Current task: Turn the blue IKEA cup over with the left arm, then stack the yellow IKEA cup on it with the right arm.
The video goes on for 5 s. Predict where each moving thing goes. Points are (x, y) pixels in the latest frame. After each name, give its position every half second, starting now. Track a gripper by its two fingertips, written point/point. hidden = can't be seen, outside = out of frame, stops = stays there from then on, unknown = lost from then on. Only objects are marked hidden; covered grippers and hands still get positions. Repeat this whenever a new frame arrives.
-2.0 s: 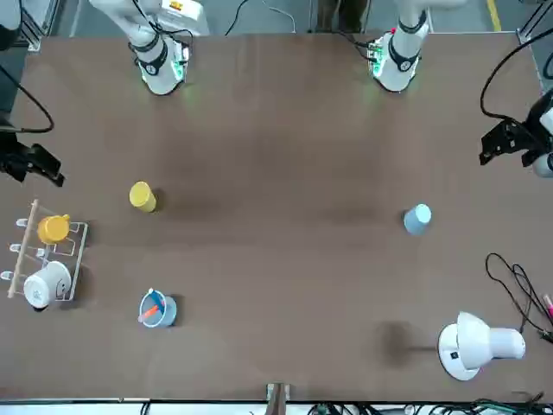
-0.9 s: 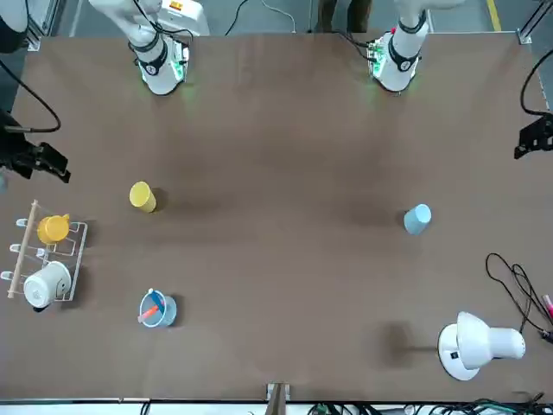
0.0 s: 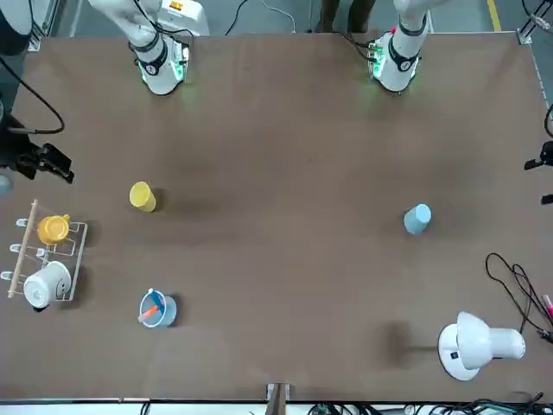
left gripper: (70, 183)/(73, 175) (73, 184)/(76, 176) (73, 184)/(76, 176) (74, 184)/(77, 176) (75, 184)/(77, 176) (76, 184)/(79, 176) (87, 194)/(90, 185) (97, 204)/(100, 196) (110, 191)/(112, 183) (125, 178)/(127, 171) (133, 177)/(134, 169)
right gripper: (524, 168)/(541, 202) (505, 173)/(512, 211) (474, 181)/(476, 218) (456, 188)/(456, 223) (441, 194)/(440, 228) (426, 202)/(423, 233) (420, 204)/(416, 236) (412, 205)/(409, 234) (408, 208)/(406, 231) (409, 211)/(407, 234) (417, 210)/(416, 236)

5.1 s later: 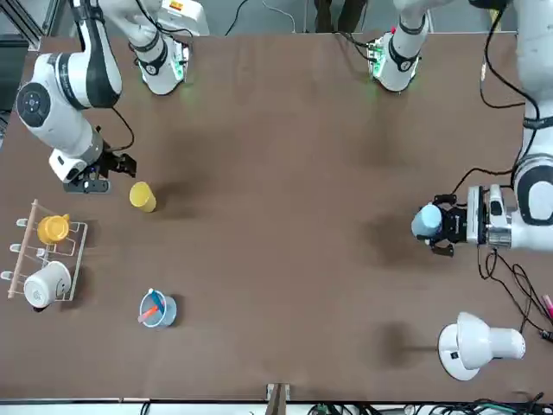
blue plastic cup: (427, 221) (404, 225) (372, 223) (340, 221) (313, 216) (300, 215) (296, 200) (290, 197) (288, 199) (285, 197) (283, 198)
left gripper: (134, 177)/(136, 169) (137, 165)/(139, 157) (135, 176)/(137, 168) (133, 188)/(136, 179) (138, 190)/(140, 182) (140, 192)/(142, 183) (142, 196)/(145, 187) (143, 198)/(145, 190) (136, 201)/(139, 193) (133, 201)/(136, 194) (131, 201)/(134, 195)
right gripper: (419, 210)/(418, 237) (398, 213)/(397, 244) (362, 213)/(373, 243) (327, 214)/(348, 242) (308, 208)/(313, 235) (304, 201)/(296, 231) (301, 185)/(294, 216) (295, 182)/(287, 212) (294, 184)/(284, 213) (292, 183)/(280, 212) (291, 184)/(277, 211)

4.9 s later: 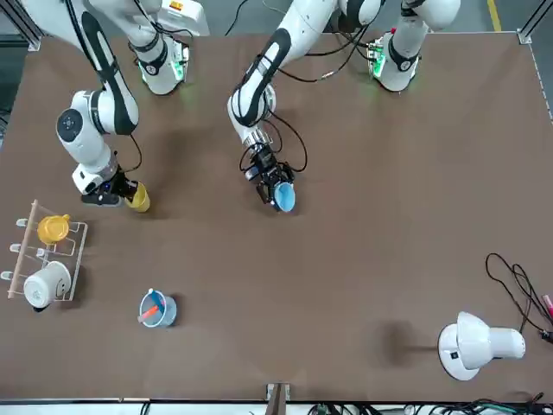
yellow plastic cup: (137, 197) (137, 197) (138, 197) (146, 198) (150, 197) (164, 199) (197, 193) (233, 196) (255, 203) (272, 194) (277, 189)
left gripper: (131, 201)/(134, 195) (131, 201)/(133, 195) (132, 202)/(135, 195) (140, 202)/(142, 195) (144, 202)/(146, 196) (157, 204)/(159, 198) (189, 199)/(191, 193) (225, 202)/(228, 196) (248, 205)/(252, 201) (265, 195)/(270, 191) (271, 191)/(276, 186)
right gripper: (291, 183)/(277, 211) (291, 185)/(275, 210) (290, 188)/(273, 209) (289, 189)/(270, 206) (290, 183)/(273, 198) (326, 190)/(318, 214) (400, 211)/(388, 227) (426, 164)/(457, 179) (469, 147)/(514, 155) (490, 164)/(501, 173) (485, 178)/(488, 187)

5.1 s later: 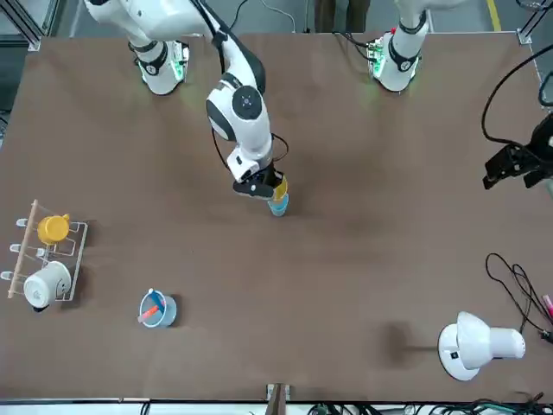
left gripper: (272, 190)/(276, 186) (272, 191)/(276, 187) (272, 192)/(276, 188) (274, 196)/(283, 190) (261, 212)/(269, 205) (214, 236)/(220, 230) (168, 243)/(173, 237) (121, 223)/(125, 215) (72, 196)/(76, 187) (28, 155)/(33, 146) (34, 162)/(39, 152)
right gripper: (483, 180)/(486, 189) (474, 175)/(477, 185) (474, 170)/(478, 180) (472, 164)/(474, 175) (473, 163)/(476, 172) (473, 163)/(475, 172) (472, 162)/(475, 172) stops

